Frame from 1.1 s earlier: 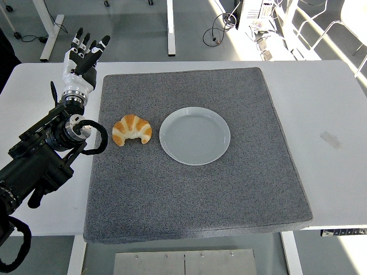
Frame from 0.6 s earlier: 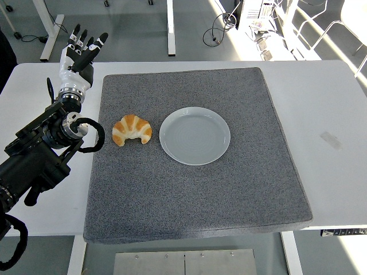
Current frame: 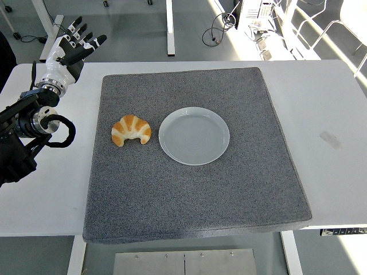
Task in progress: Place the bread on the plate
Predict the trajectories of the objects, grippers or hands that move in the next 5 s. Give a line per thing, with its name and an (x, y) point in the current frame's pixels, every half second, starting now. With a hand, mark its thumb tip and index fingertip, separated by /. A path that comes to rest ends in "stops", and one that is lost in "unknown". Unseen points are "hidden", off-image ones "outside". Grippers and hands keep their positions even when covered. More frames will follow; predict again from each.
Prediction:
croissant: (132, 129) (132, 129) (132, 129) (132, 129) (132, 129) (132, 129) (132, 129) (132, 129) (132, 130) (131, 132) (132, 122)
black and white robot hand: (105, 37)/(81, 17) (116, 44)/(93, 12) (125, 63)/(109, 26) (137, 88)/(131, 43) (134, 111)/(137, 66) (126, 128)/(134, 84) (126, 138)/(137, 95) (125, 144)/(136, 102) (129, 143)/(140, 111) (131, 138)/(140, 118) (132, 125)/(140, 109)

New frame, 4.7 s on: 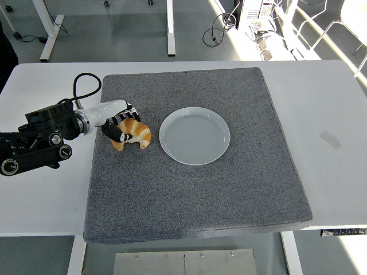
croissant: (131, 133) (133, 114) (139, 97) (162, 96) (190, 116) (190, 124) (190, 125) stops
black and white robot hand: (131, 137)/(140, 121) (133, 117)/(141, 100) (139, 100)/(146, 83) (162, 99)/(170, 83) (190, 119)/(199, 104) (190, 127)/(198, 112) (189, 129)/(199, 106) (190, 128)/(199, 95) (189, 101)/(188, 62) (170, 48)/(147, 14) (138, 30)/(107, 10)

